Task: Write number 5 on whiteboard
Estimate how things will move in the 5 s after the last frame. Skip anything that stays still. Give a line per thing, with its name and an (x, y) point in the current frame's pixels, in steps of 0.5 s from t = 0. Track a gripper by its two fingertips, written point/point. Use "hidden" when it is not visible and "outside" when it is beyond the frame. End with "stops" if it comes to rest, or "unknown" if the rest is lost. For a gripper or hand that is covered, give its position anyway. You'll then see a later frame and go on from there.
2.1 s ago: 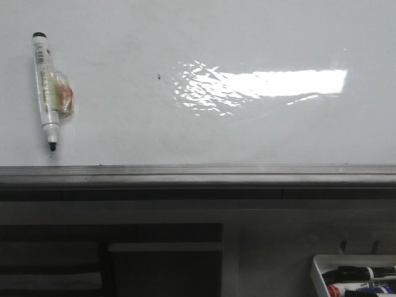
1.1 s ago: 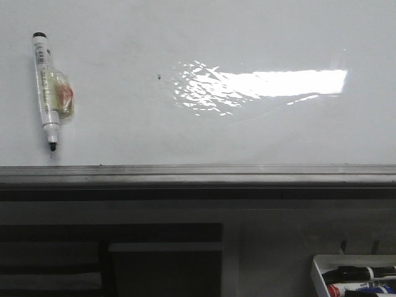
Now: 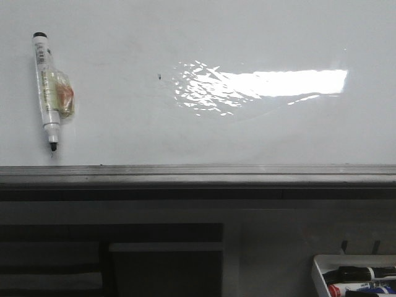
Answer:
white marker with taped red magnet: (49, 91) (48, 89) (45, 87) (45, 87) (45, 87) (51, 88) (76, 90) (129, 82) (142, 74) (140, 74) (144, 53)
robot's left gripper: outside outside outside outside outside (67, 107)/(95, 103) (90, 116)/(98, 115) (141, 114)/(147, 123) (161, 100)/(166, 111) (162, 100)/(166, 112) (116, 60)/(140, 91)
robot's right gripper: outside outside outside outside outside outside outside (377, 112)/(388, 103) (199, 94)/(237, 83) (195, 97)/(207, 94) (206, 88)/(217, 86)

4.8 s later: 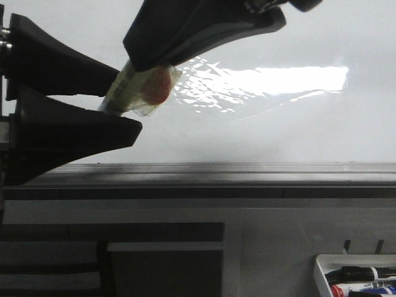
white marker with taped red magnet: (138, 74) (153, 22) (156, 0) (166, 48) (152, 52) (152, 8) (160, 0) (139, 0) (112, 0) (93, 29) (88, 38)
robot's left gripper: (153, 83)/(172, 124) (37, 11)/(64, 31) outside/(34, 2) outside/(34, 5) outside/(34, 6) outside/(34, 6) outside/(34, 6) outside/(34, 6) (64, 7)/(90, 29) (108, 58)/(125, 80) (118, 73)/(123, 81)
robot's right gripper: (195, 98)/(206, 95) (200, 39)/(211, 40) outside (208, 61)/(218, 62) (176, 87)/(186, 87) (199, 15)/(209, 16) (204, 11)/(213, 12) (243, 4)/(253, 6) (164, 5)/(176, 7) (144, 44)/(157, 44) (141, 53)/(157, 52)

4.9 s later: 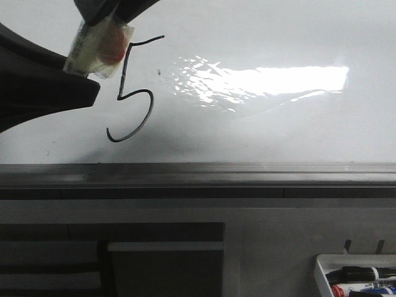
white marker with taped red magnet: (95, 38) (62, 40) (52, 52) (55, 59) stops
robot's left gripper: (118, 72)/(124, 80) (75, 75)/(82, 74) (81, 96)/(88, 93) (73, 95)/(99, 83) outside outside stops
robot's right gripper: (143, 52)/(156, 52) (163, 3)/(208, 4) outside outside outside outside outside stops

